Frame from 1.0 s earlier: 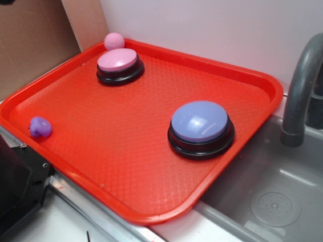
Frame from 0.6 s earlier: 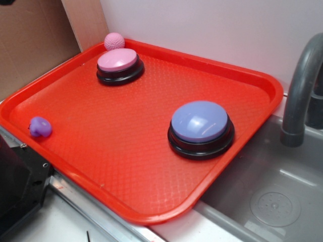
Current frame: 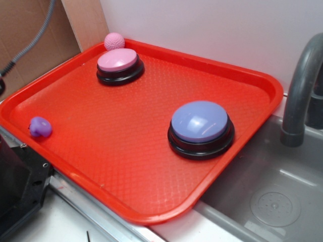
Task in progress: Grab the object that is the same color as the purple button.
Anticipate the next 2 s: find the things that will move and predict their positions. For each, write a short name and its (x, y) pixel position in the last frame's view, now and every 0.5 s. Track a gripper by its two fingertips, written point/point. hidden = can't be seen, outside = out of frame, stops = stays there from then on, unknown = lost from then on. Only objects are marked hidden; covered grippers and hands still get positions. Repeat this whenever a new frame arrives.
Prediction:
robot's right gripper: outside (20, 96)/(39, 113) (31, 114)/(48, 131) (39, 125)/(51, 138) (43, 79)/(56, 91)

